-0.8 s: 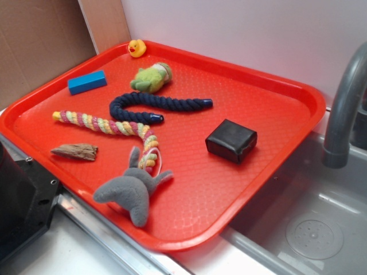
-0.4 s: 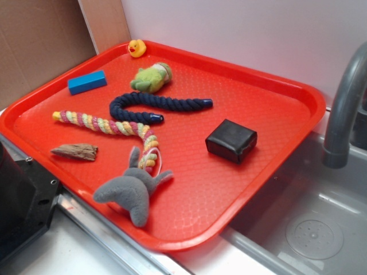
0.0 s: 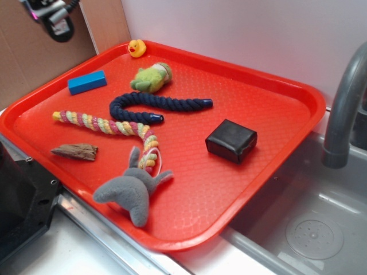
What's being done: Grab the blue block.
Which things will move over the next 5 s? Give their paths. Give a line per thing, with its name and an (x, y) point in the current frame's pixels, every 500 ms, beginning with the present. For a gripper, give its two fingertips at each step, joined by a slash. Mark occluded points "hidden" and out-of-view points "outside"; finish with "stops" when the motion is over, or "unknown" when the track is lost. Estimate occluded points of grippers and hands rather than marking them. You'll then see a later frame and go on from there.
blue block: (87, 82) (87, 82) (87, 82) (87, 83) (89, 85) (90, 87) (90, 90) (87, 92) (84, 94) (81, 101) (77, 108)
black robot gripper: (64, 40)/(52, 25) (71, 55)/(60, 38) (78, 70)/(68, 51) (85, 84)/(75, 63) (90, 92)/(80, 71) (95, 101)/(85, 79) (100, 108)/(90, 85) (103, 110)/(94, 87) (107, 113)/(99, 90) (89, 114)/(92, 91) (71, 115)/(85, 91)

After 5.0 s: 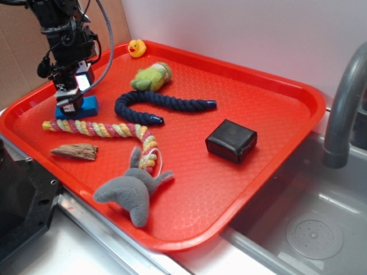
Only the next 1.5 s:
blue block: (77, 108) (67, 93) (57, 78) (47, 63)
black robot gripper: (71, 115)/(85, 91) (70, 99)/(74, 79) (70, 82)/(63, 68) (70, 66)/(51, 56)

